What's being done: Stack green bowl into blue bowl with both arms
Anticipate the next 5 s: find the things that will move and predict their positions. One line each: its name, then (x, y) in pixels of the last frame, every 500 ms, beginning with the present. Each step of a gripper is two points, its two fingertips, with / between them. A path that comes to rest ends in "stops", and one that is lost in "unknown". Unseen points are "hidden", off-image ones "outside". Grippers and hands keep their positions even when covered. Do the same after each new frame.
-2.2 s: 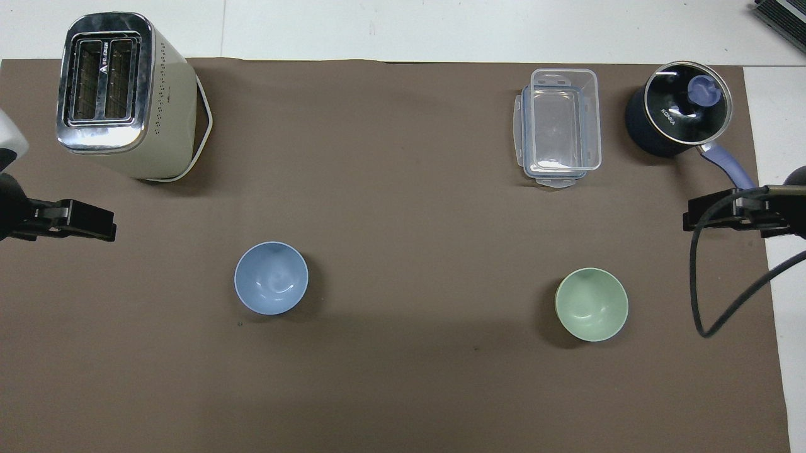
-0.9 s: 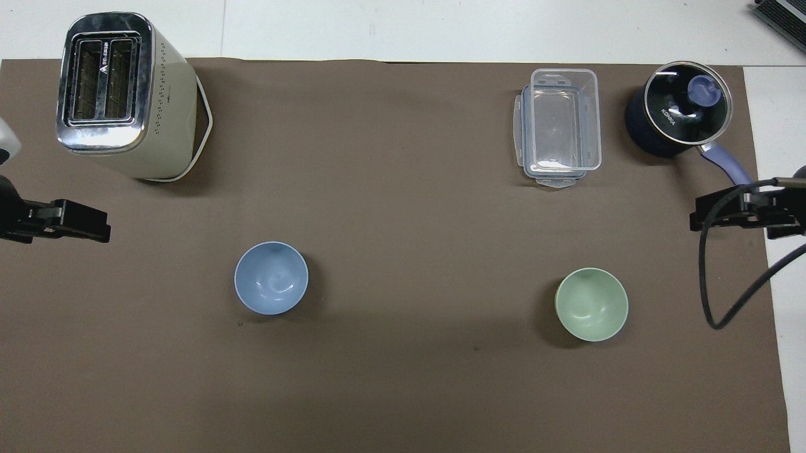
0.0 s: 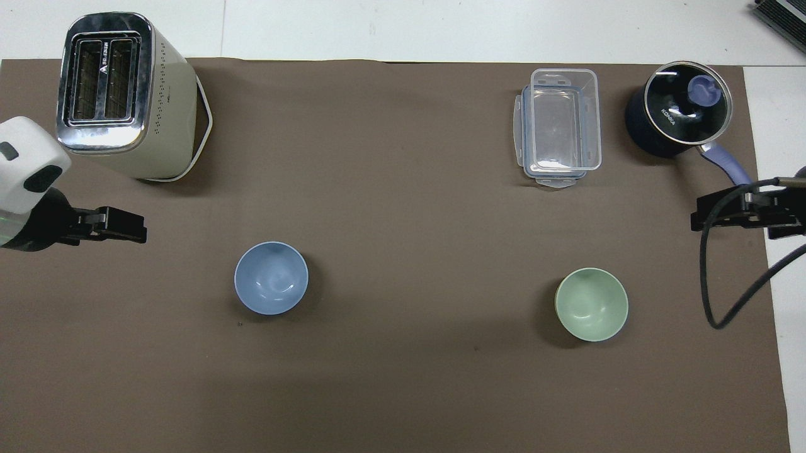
blue bowl: (271, 278) (271, 278) (271, 278) (272, 279) (272, 280) (288, 282) (347, 304) (401, 324) stops
robot's left gripper: (138, 233)/(75, 237) (189, 249)/(134, 250) (243, 273)/(195, 270) (257, 282)/(230, 282) (241, 277)/(239, 277) (242, 278)/(239, 278) (330, 304)/(327, 304) (370, 320)/(362, 319) (350, 272)/(303, 277) (230, 218)/(179, 220) (132, 213)/(67, 210)
robot's right gripper: (771, 230)/(697, 222) (771, 230)/(697, 222) (771, 230)/(697, 222) (771, 230)/(697, 222) (771, 230)/(697, 222) (771, 230)/(697, 222) (771, 230)/(697, 222) (771, 231)/(698, 223) (765, 226)/(693, 217) (715, 255)/(653, 250) (664, 289)/(614, 285)

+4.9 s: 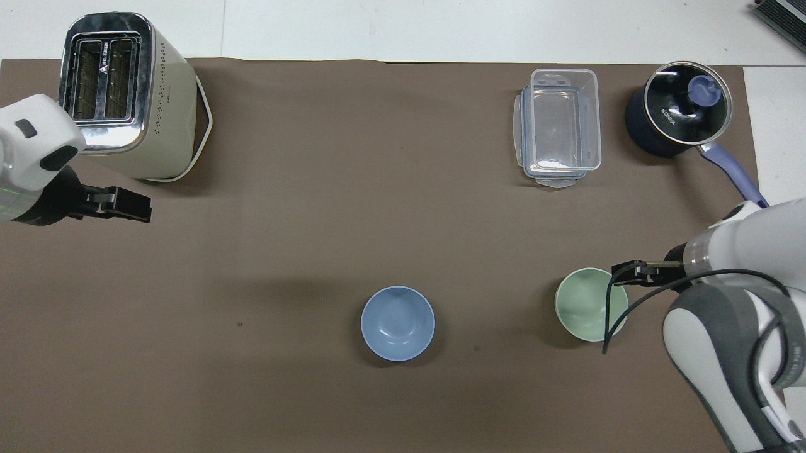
green bowl: (592, 305) (592, 305) (592, 305) (582, 299) (516, 295) (421, 302) (395, 318) stops
robot's left gripper: (141, 213)/(77, 210) (102, 219)/(31, 218) stops
robot's right gripper: (669, 284)/(617, 281) (654, 303)/(607, 298) (636, 306)/(608, 303) (617, 301)/(615, 301) (559, 287)/(556, 287) (455, 302)/(453, 302) (432, 321)/(430, 321) (433, 327)/(431, 327) (434, 324)/(432, 324) (434, 321)/(430, 321) (443, 321)/(421, 319)

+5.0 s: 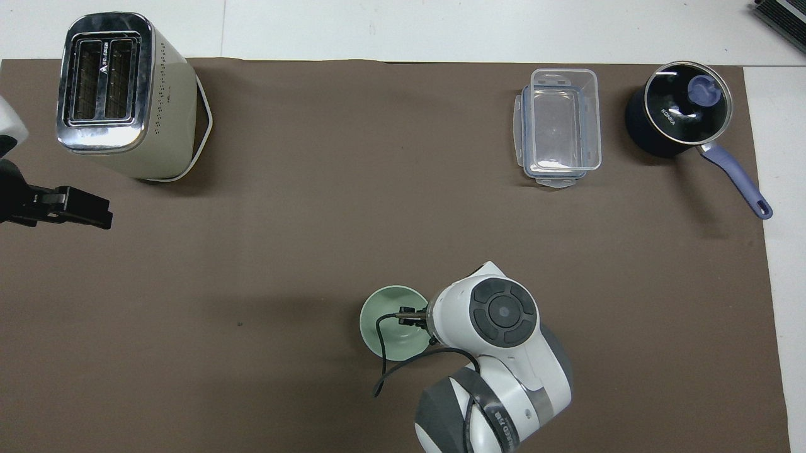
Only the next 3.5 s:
robot's right gripper: (443, 321)/(421, 319) (512, 292)/(460, 287) (662, 238)/(600, 234) (759, 196)/(682, 191) (783, 190)/(704, 182) (786, 199)/(708, 191) (769, 199)/(695, 192) (772, 209)/(699, 203)

